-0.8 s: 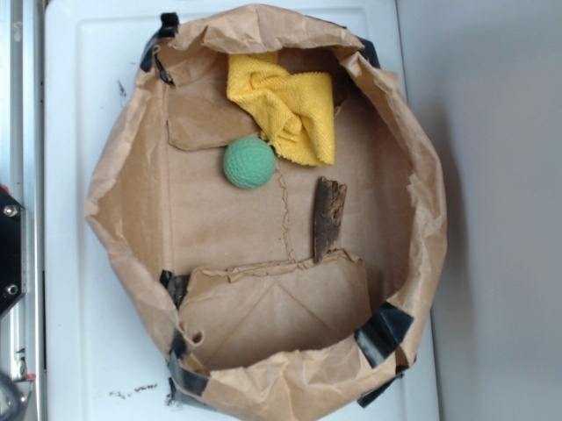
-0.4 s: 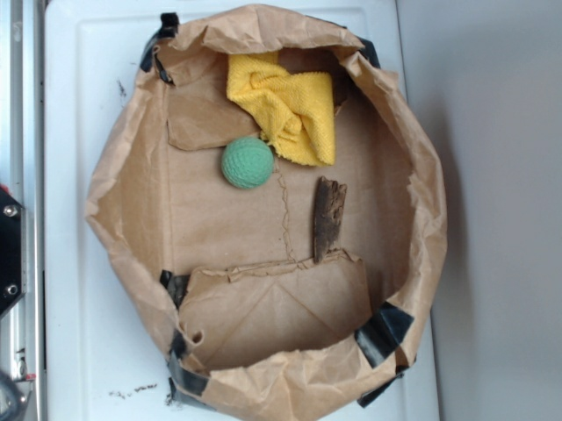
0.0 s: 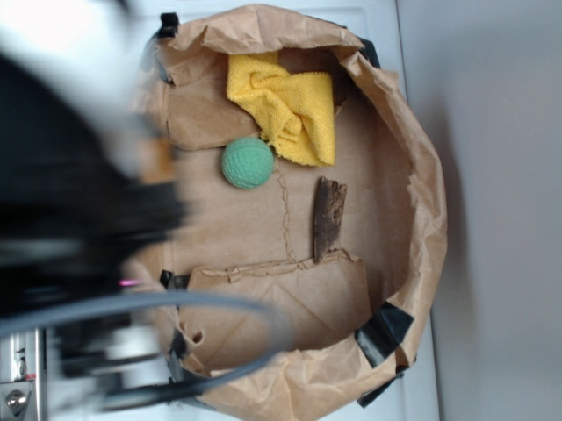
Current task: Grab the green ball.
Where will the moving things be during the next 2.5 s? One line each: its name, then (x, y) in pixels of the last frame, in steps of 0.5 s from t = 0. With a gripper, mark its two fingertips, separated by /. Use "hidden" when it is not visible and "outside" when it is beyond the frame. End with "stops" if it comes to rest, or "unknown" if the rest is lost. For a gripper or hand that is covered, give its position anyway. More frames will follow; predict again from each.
black robot gripper: (119, 320)/(119, 237) (236, 287)/(231, 207) (353, 254)/(342, 177) (344, 245)/(335, 170) (295, 239)/(288, 167) (282, 223)/(275, 151)

